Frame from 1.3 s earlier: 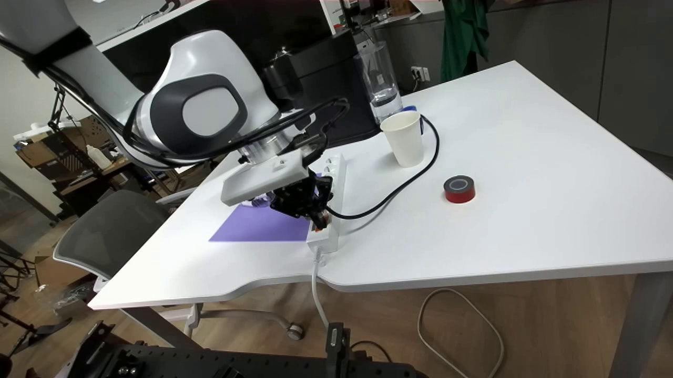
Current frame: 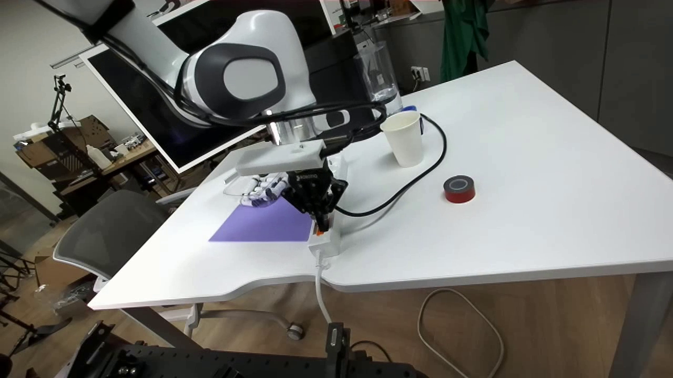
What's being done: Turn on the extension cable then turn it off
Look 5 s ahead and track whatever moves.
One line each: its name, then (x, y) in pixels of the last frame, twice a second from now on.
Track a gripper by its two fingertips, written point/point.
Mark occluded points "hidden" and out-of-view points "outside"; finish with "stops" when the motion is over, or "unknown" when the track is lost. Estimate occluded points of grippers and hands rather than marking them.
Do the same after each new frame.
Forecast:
gripper: (327, 229)/(327, 229) (319, 235)/(319, 235) (314, 207)/(314, 207) (307, 191)/(306, 191) (301, 200)/(301, 200) (305, 213)/(305, 213) (312, 227)/(312, 227) (316, 232)/(315, 232) stops

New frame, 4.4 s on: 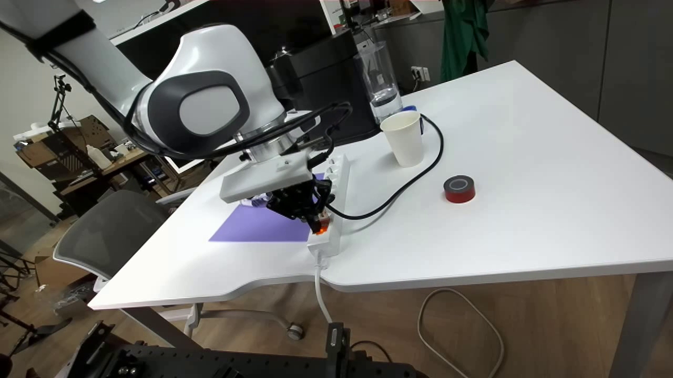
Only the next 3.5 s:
gripper: (319, 228)/(319, 228) (320, 229)/(319, 229) (320, 229)/(320, 229) (320, 228)/(320, 228) (309, 181)/(308, 181) (286, 150)/(286, 150) (287, 150)/(279, 154) (286, 135)/(256, 148)

